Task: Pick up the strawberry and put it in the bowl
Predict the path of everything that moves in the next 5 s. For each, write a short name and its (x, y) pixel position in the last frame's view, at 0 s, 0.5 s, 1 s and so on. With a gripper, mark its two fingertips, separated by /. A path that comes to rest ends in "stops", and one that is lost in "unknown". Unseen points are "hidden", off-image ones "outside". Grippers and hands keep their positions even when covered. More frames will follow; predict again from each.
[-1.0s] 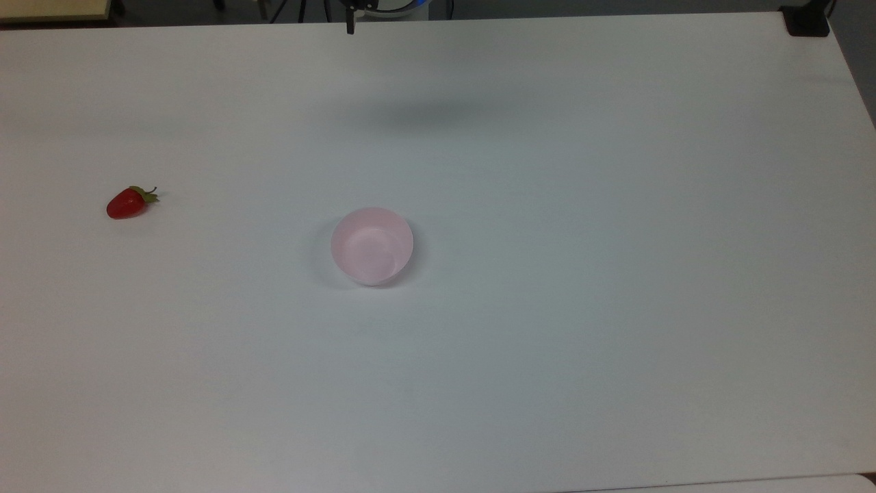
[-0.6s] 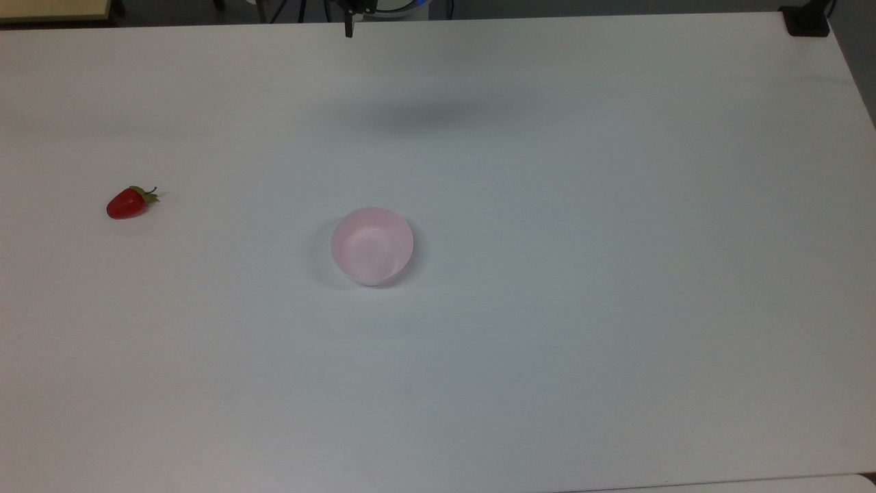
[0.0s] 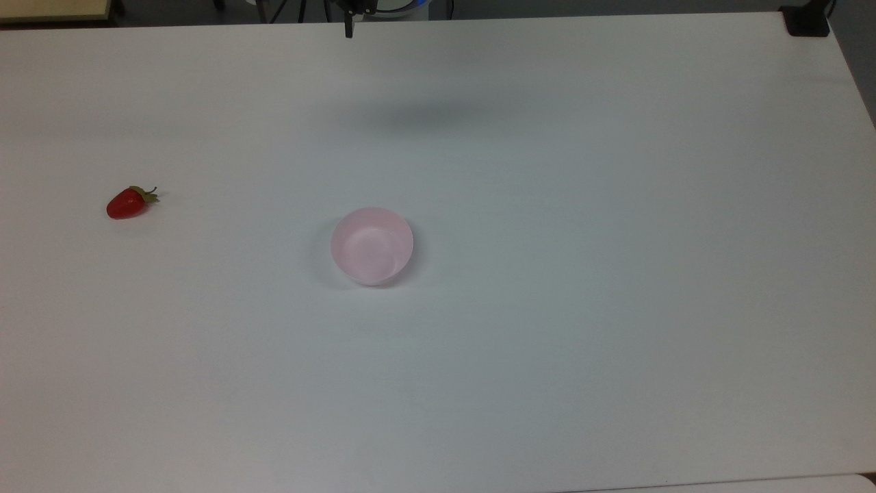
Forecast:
red strawberry: (130, 203) (130, 203) (130, 203) (130, 203) (130, 203) (130, 203) (130, 203) (131, 204) (137, 211) (228, 213) (342, 221)
gripper: (268, 19)/(344, 31) (265, 20)/(340, 32) (237, 27)/(311, 43) (169, 62)/(237, 86) (121, 96)/(171, 131) (121, 140)/(148, 184) (110, 169)/(128, 208) (121, 196)/(133, 221) (131, 205)/(142, 224) (214, 205)/(234, 223) (341, 214)/(367, 228)

